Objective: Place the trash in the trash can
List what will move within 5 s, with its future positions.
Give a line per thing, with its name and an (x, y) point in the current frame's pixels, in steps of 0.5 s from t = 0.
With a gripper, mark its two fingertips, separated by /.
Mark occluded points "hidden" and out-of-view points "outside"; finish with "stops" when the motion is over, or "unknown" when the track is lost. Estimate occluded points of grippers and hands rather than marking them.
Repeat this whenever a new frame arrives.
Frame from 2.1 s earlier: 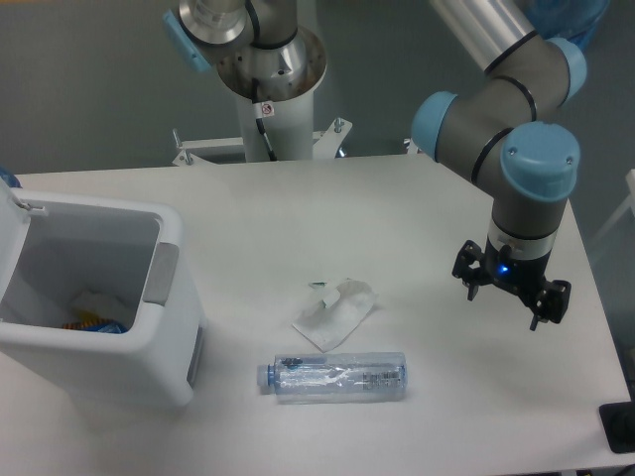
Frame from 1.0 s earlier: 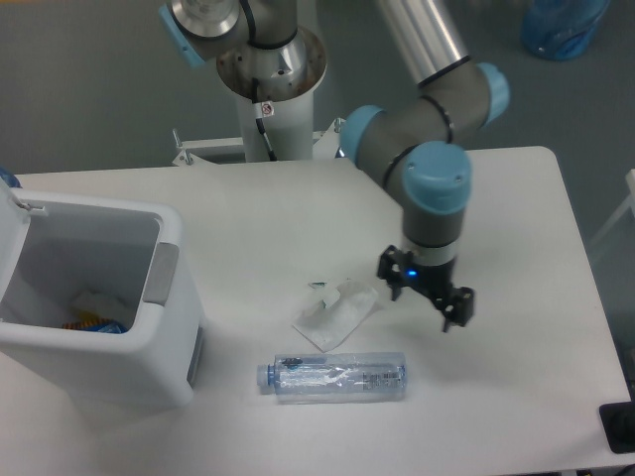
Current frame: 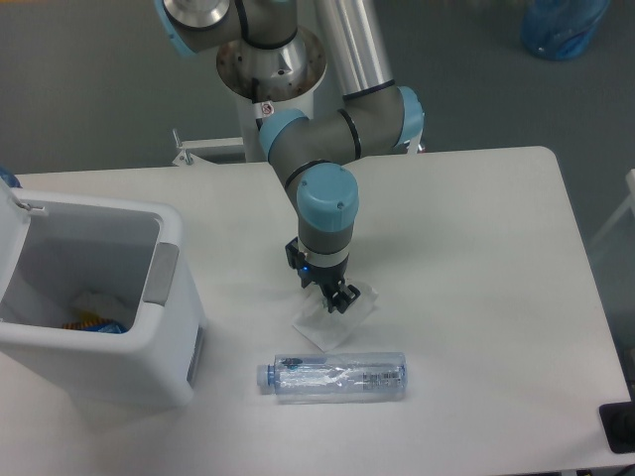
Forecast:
white plastic wrapper: (335, 313) (334, 311) (327, 314) (311, 321) (261, 316) (132, 293) (119, 300) (111, 303) stops
gripper: (329, 305)/(314, 291) (319, 302)/(319, 302) (309, 289)/(309, 289) (290, 307)/(290, 307) (242, 302)/(242, 302) (105, 275)/(102, 272) (103, 275)/(42, 221) (133, 286)/(68, 233) (273, 346)/(212, 300) (352, 374)/(295, 333) (382, 379)/(334, 340)

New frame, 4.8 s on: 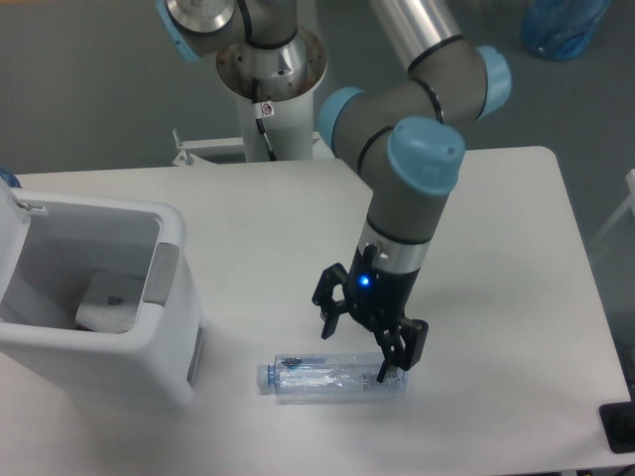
clear plastic bottle: (335, 378) (335, 378) (335, 378) (335, 378) (336, 378) (337, 376) (339, 359) (355, 354) (352, 363) (281, 353) (205, 305)
gripper: (383, 376)/(332, 337) (345, 386)/(305, 345) (307, 389)/(275, 346) (287, 393)/(259, 349) (290, 399)/(261, 355) (308, 406)/(279, 363) (302, 402)/(286, 378) (316, 405)/(301, 386) (327, 422)/(307, 403) (273, 392)/(244, 368) (199, 336)/(169, 302)

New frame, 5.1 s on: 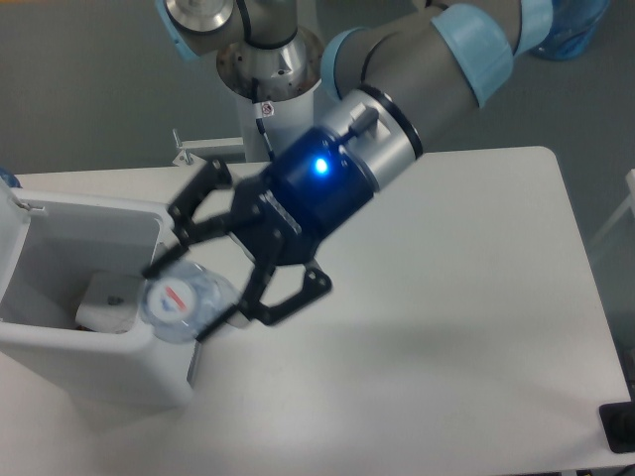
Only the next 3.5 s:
clear plastic bottle: (196, 299) (71, 256) (46, 259) (56, 267) (119, 323) stops
gripper: (189, 328)/(159, 293) (44, 276)/(22, 233) outside outside (39, 281)/(9, 199) (145, 292)/(99, 214) (301, 321)/(239, 262) (434, 333)/(364, 295)

